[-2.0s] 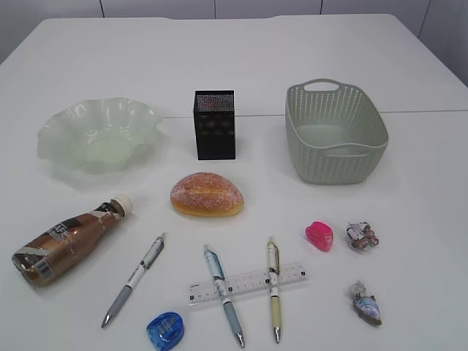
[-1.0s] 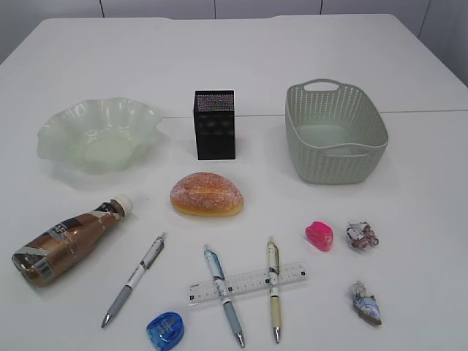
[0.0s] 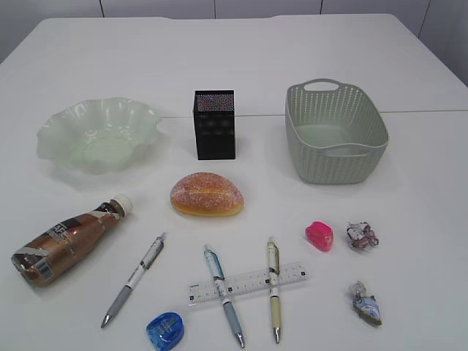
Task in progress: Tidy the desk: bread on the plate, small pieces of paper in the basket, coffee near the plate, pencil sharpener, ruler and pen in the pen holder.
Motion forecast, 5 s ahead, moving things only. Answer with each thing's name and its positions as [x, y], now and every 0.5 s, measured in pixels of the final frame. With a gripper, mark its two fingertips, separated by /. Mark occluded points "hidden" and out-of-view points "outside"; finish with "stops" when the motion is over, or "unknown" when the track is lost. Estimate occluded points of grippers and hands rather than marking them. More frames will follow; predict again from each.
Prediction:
sugared bread roll: [207, 195] [207, 195] [207, 195] [207, 195] [207, 195] [207, 195] [207, 195] [207, 196] [208, 194] [208, 185] [205, 146]
robot's left gripper: outside outside outside [11, 47]/[46, 51] [135, 78]/[157, 91] [187, 138]/[195, 159] [197, 165]/[205, 187] [201, 171]/[210, 193] [206, 179]/[210, 187] [208, 178]/[210, 183] [200, 129]/[203, 135]
robot's right gripper: outside outside outside [466, 154]/outside [465, 165]/outside outside stops

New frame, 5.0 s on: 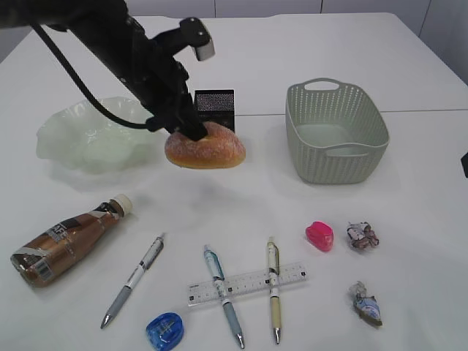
sugared bread roll: [205, 146] [163, 117] [129, 117] [115, 134] [96, 131] stops
robot's left gripper: [200, 129]/[203, 135] [120, 64]/[125, 69] [112, 93]/[117, 98] [110, 101]/[126, 115] [103, 92]/[122, 105] [43, 69]/[68, 78] [15, 47]/[42, 50] outside/[2, 118] outside outside outside
robot's right gripper: outside outside outside outside [464, 170]/outside [444, 175]/outside [443, 153]/outside [400, 157]/[440, 157] [375, 207]/[414, 211] [353, 212]/[389, 228] [347, 222]/[381, 240]

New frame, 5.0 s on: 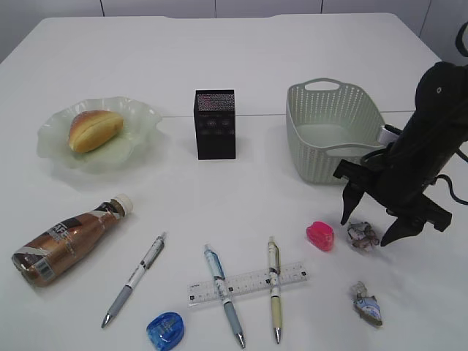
crumpled paper ball: [363, 235] [362, 234] [366, 225] hidden hidden hidden hidden hidden hidden hidden hidden
robot's right gripper: [346, 223]/[380, 241] [345, 232]/[376, 249] [354, 237]/[370, 245] [345, 121]/[359, 129] [322, 94]/[340, 105] [312, 100]/[346, 111] [343, 120]/[384, 120] [365, 206]/[410, 198] [373, 291]/[418, 280] [354, 299]/[397, 290] [347, 314]/[389, 305]

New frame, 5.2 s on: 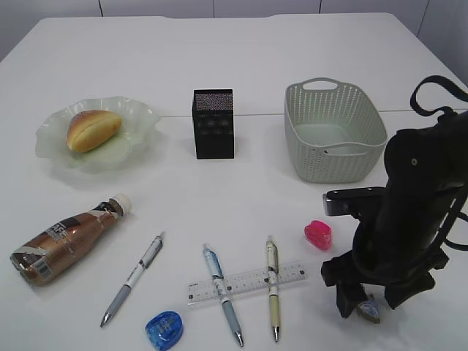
crumpled bluish paper scrap: [366, 304] [353, 235] [340, 166] [327, 96] hidden hidden hidden hidden hidden hidden hidden
robot's left gripper: outside outside outside outside outside outside outside outside outside [3, 181]/[32, 202] [54, 193]/[81, 218]
robot's right gripper: [346, 313]/[386, 305] [357, 313]/[376, 309] [345, 267]/[358, 265] [315, 99]/[328, 97] [322, 96]/[334, 95] [318, 112]/[346, 111] [327, 107]/[358, 105] [350, 168]/[386, 161] [406, 234]/[444, 222] [403, 227]/[441, 215] [399, 222]/[437, 210]

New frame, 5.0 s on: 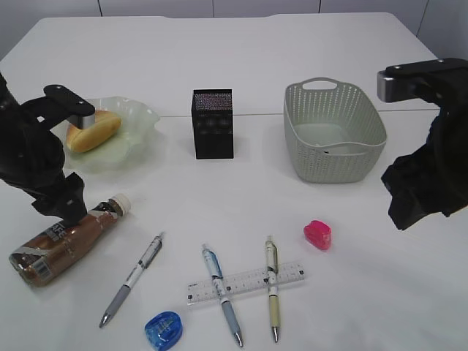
brown coffee bottle: [69, 242] [69, 242] [69, 242] [69, 242] [74, 238] [78, 229] [53, 202] [28, 184] [39, 183] [51, 182] [68, 180]
robot's left gripper: [53, 194]/[80, 218] [61, 199]/[87, 225] [71, 212]/[95, 237] [76, 223]/[98, 246] [83, 222]/[99, 237] [93, 216]/[110, 228] [73, 185]/[94, 198] [15, 163]/[45, 172] [2, 127]/[34, 131] [38, 147]/[66, 151] [70, 177]/[95, 181]
robot's right gripper: [399, 222]/[437, 210] [399, 221]/[437, 210] [399, 221]/[436, 209] [396, 217]/[433, 206] [398, 215]/[435, 203] [398, 214]/[435, 202] [399, 215]/[436, 203] [405, 222]/[442, 209] [402, 231]/[440, 219] [396, 236]/[434, 226] [396, 236]/[434, 227]

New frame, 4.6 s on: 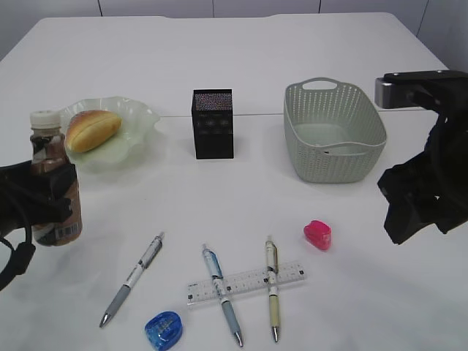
brown coffee bottle: [54, 182] [73, 180] [92, 177] [107, 176] [103, 180] [97, 185] stops
robot's left gripper: [49, 168]/[76, 172] [79, 174]/[103, 179] [102, 173]/[124, 179] [103, 174]/[129, 182] [99, 177]/[130, 186] [96, 175]/[131, 187] [74, 133]/[113, 144] [31, 81]/[77, 88] outside/[1, 93] outside/[1, 171] outside

